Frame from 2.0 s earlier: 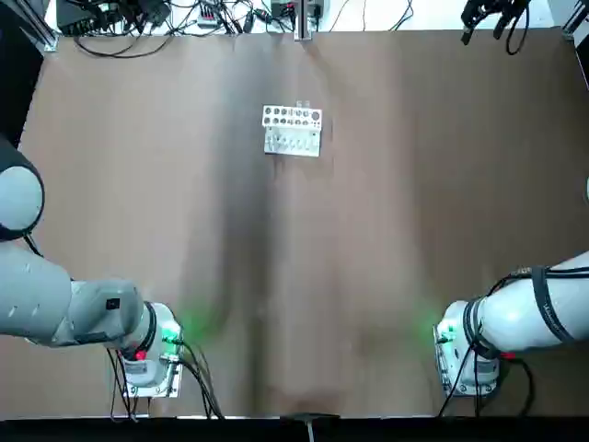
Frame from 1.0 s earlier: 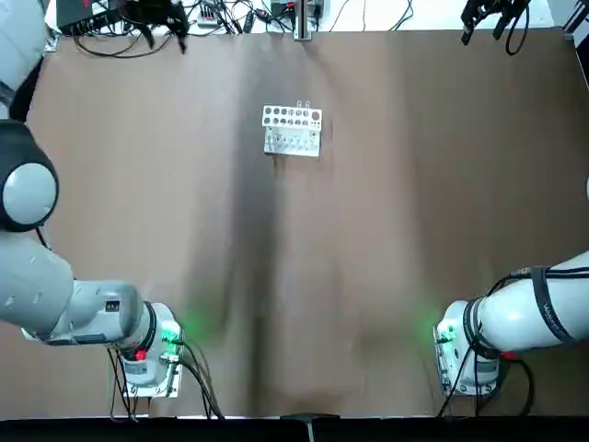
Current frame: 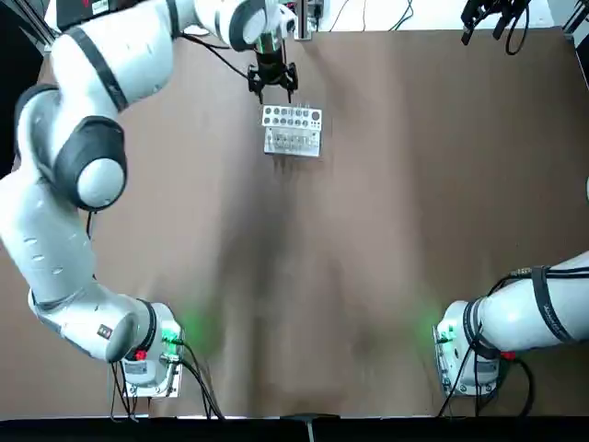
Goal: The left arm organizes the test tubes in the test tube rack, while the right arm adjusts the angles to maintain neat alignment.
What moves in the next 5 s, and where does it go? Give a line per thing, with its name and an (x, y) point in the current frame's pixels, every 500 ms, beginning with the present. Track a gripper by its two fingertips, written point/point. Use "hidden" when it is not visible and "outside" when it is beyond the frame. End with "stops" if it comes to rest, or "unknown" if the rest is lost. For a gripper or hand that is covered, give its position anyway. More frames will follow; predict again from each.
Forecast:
left gripper: (261, 103)/(290, 102) (274, 109)/(302, 108) (278, 114)/(302, 113) (281, 119)/(301, 118) (283, 122)/(299, 122) stops
right gripper: (465, 43)/(497, 38) (465, 43)/(497, 38) (465, 43)/(497, 38) (468, 44)/(500, 39) (472, 45)/(504, 41) (487, 42)/(520, 41) stops

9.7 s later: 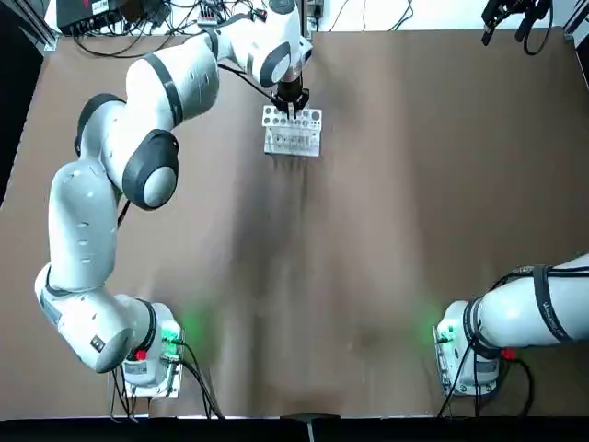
clear glass test tube: (291, 126) (291, 126) (291, 126) (291, 126) (292, 125) (291, 122) (291, 122) (291, 119) (290, 115) (289, 108) (288, 99)
left gripper: (288, 119)/(295, 119) (288, 119)/(295, 119) (288, 119)/(295, 119) (288, 118)/(295, 118) (288, 118)/(295, 118) (286, 116)/(294, 116) (286, 115)/(294, 115) (287, 114)/(294, 114) (287, 110)/(293, 110) (285, 103)/(292, 103) (284, 94)/(290, 94)

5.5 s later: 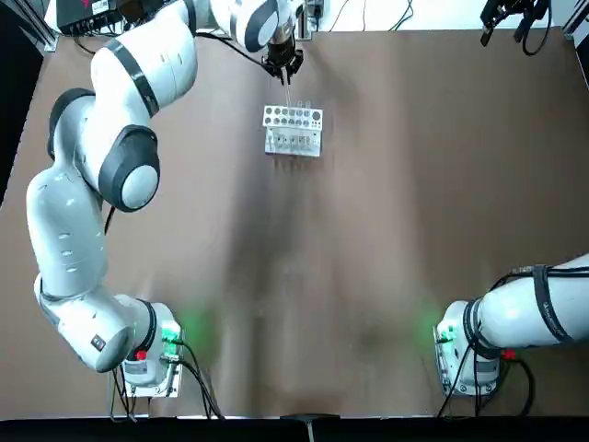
clear glass test tube: (287, 89) (287, 87) (288, 87) (288, 87) (288, 90) (288, 91) (288, 92) (288, 93) (288, 104) (289, 120) (289, 119)
right gripper: (484, 45)/(517, 41) (483, 45)/(516, 41) (482, 46)/(515, 41) (480, 46)/(514, 41) (480, 46)/(514, 42) (480, 47)/(514, 42) (480, 47)/(514, 42) (480, 47)/(514, 42) (480, 47)/(514, 42) (476, 48)/(509, 43) (451, 54)/(483, 48)

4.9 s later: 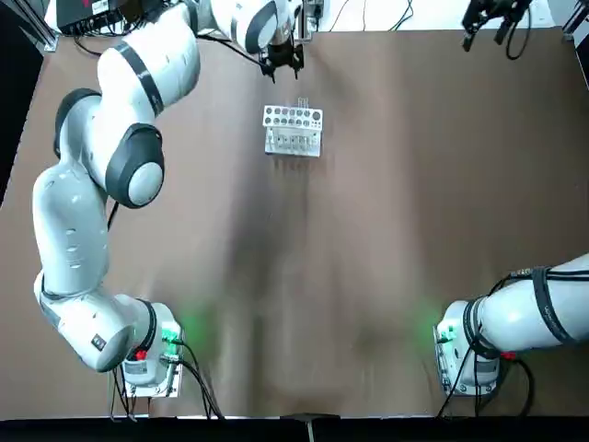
left gripper: (273, 83)/(296, 79) outside outside outside (101, 26)/(136, 29) (102, 26)/(137, 30) (105, 27)/(140, 31) (110, 28)/(145, 31) stops
right gripper: (466, 50)/(498, 43) (412, 65)/(442, 61) (360, 80)/(387, 79) (318, 96)/(341, 95) (277, 112)/(295, 110) (272, 106)/(287, 106) (275, 102)/(288, 102) (281, 102)/(291, 102) stops

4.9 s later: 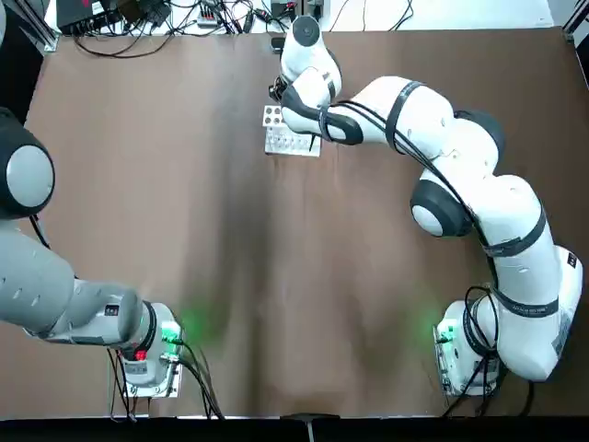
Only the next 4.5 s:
right gripper: (284, 105)/(290, 105) (286, 105)/(291, 105) (289, 101)/(295, 101) (297, 91)/(302, 91) (305, 82)/(310, 81) (329, 69)/(334, 68) (382, 47)/(386, 47) (433, 25)/(437, 25) (462, 23)/(466, 23) (468, 36)/(473, 36)

